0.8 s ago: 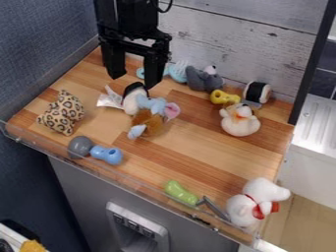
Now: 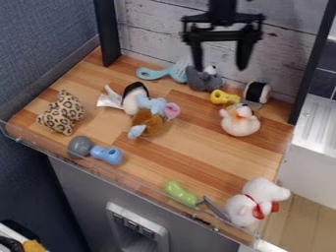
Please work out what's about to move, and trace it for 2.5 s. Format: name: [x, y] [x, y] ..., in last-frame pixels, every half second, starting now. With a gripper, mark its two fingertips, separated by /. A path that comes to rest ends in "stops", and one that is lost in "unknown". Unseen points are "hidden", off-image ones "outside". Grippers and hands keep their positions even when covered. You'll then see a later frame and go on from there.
cream plush duck: [240, 120] [239, 120] [239, 120] [241, 119] [246, 119] [250, 119]
black robot gripper: [200, 71]/[240, 70] [215, 93]/[256, 96] [231, 115]/[271, 122] [242, 125]/[275, 131] [250, 126]/[272, 130] [256, 128]/[270, 129]

